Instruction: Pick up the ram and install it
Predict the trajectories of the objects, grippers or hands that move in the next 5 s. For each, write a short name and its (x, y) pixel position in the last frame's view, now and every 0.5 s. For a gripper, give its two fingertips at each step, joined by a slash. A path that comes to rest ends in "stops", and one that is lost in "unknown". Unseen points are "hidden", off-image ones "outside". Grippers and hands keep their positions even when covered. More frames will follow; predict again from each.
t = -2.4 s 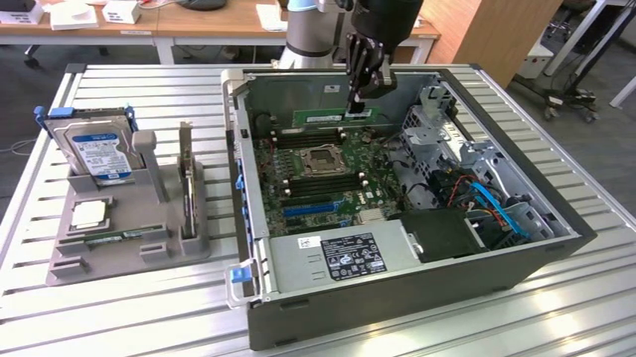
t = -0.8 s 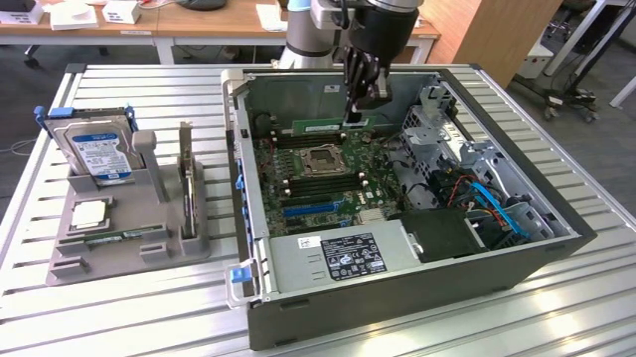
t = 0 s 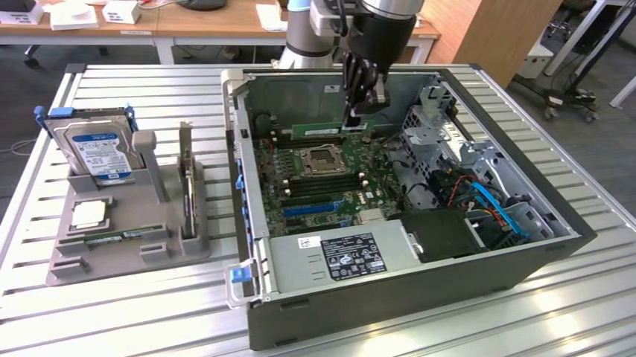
green RAM stick: (333, 130) (333, 133) (332, 135) (332, 135) (332, 136) (332, 137) (333, 138) (333, 139) (333, 141) (332, 144) (331, 147)
gripper: (349, 123)/(349, 124) (349, 126)/(349, 126) (348, 128)/(348, 128) (348, 128)/(348, 129) (349, 129)/(349, 130) (349, 131)/(349, 131) (349, 131)/(349, 131) (349, 133)/(349, 133) (348, 135)/(348, 136) (347, 138)/(348, 138) (347, 141)/(347, 141)

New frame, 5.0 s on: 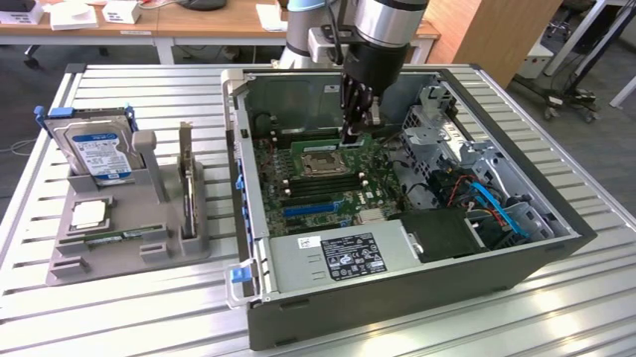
green RAM stick: (331, 147) (331, 148) (331, 150) (331, 151) (332, 151) (333, 152) (333, 154) (333, 156) (332, 159) stops
gripper: (347, 141)/(347, 141) (346, 143)/(346, 143) (346, 145)/(346, 145) (346, 145)/(346, 146) (348, 145)/(348, 145) (349, 145)/(349, 145) (348, 147)/(348, 148) (347, 150)/(348, 150) (347, 153)/(347, 153) stops

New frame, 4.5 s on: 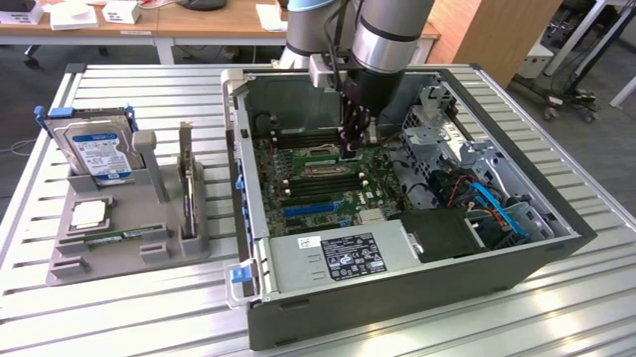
green RAM stick: (331, 162) (331, 163) (330, 165) (330, 167) (330, 169) (330, 169) (331, 170) stops

